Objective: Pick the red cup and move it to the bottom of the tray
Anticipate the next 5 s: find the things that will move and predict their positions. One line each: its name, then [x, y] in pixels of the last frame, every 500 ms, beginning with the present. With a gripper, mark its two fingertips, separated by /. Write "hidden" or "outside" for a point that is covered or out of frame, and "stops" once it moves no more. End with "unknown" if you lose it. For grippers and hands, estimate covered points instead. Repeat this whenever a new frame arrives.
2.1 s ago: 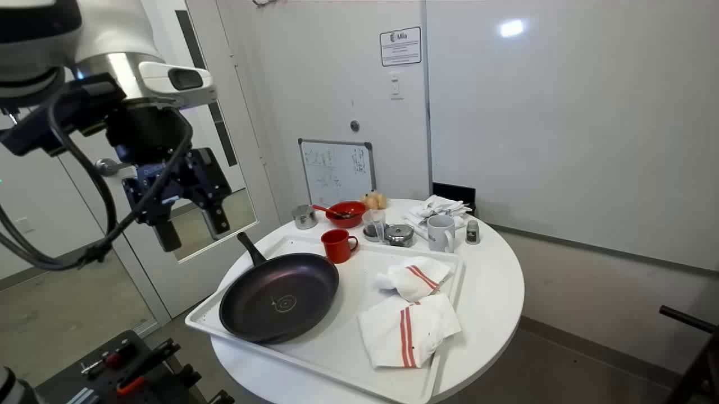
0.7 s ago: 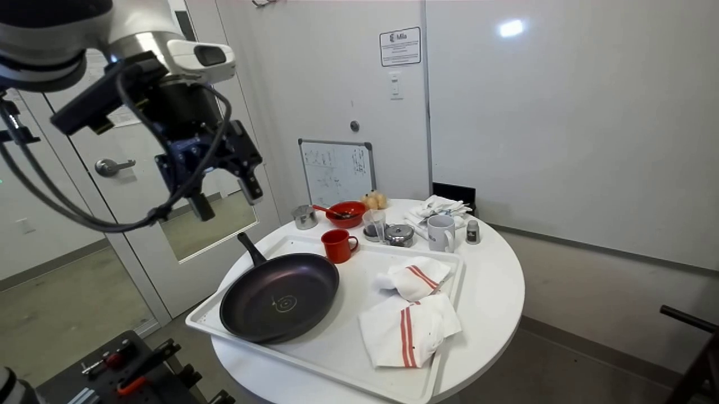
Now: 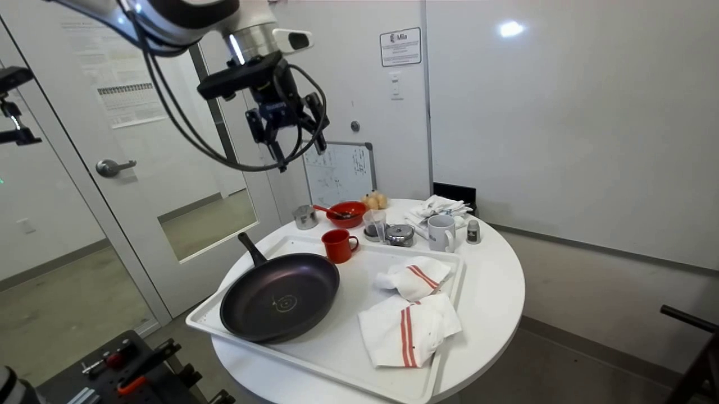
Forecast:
gripper: [323, 154]/[285, 162] [342, 140]/[309, 141] [350, 161]/[321, 158] [350, 193]/[324, 187] [349, 212]/[325, 206] [348, 212]/[324, 206] [353, 226]/[329, 218] [356, 231]/[333, 223] [359, 242]/[337, 233] [360, 247]/[339, 237] [358, 252]/[345, 246]

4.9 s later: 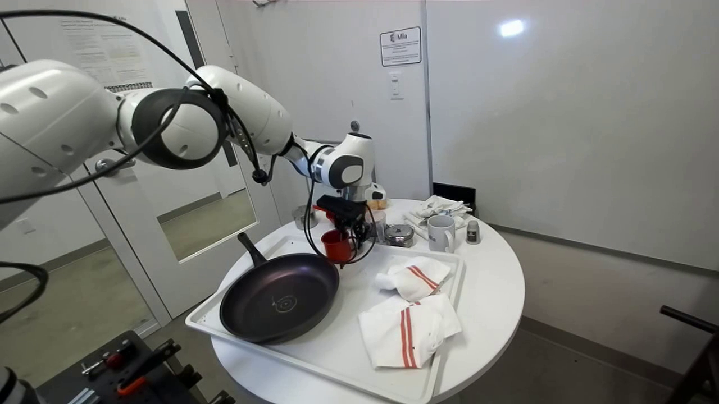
red cup: [338, 246] [341, 244] [344, 243] [345, 223] [343, 227] [338, 258] [330, 279] [325, 303] [318, 321] [313, 332] [312, 338]
gripper: [359, 252]/[344, 245] [352, 251]/[351, 250] [353, 249]/[352, 248] [357, 228]/[356, 228] [355, 232]/[354, 231] [350, 264]/[348, 264] [341, 285]/[340, 284] [334, 310]/[333, 308] [327, 331]/[326, 329] [317, 345]/[316, 343] [320, 350]/[320, 348]

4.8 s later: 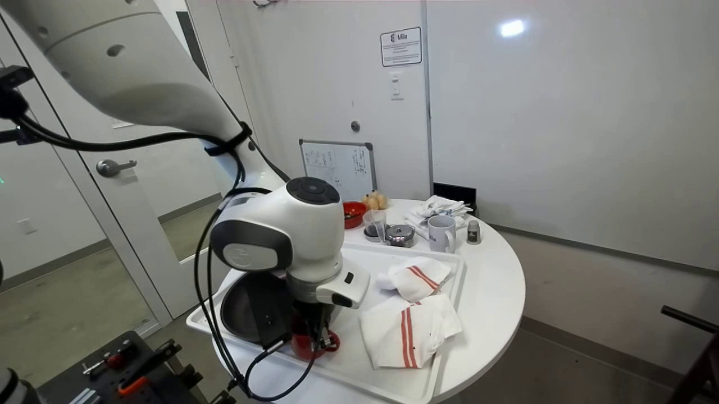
red cup: [311, 338] [313, 338] [314, 339] [316, 339] [324, 338] [333, 340] [337, 345] stops
gripper: [317, 349]/[316, 347] [322, 349]/[321, 347] [322, 350]/[320, 347] [321, 350]/[321, 348] [331, 347]/[330, 345] [340, 352]/[339, 349] [343, 357]/[343, 355] [346, 360]/[342, 351] [351, 367]/[339, 340] [356, 365]/[341, 331] [355, 338]/[337, 306]

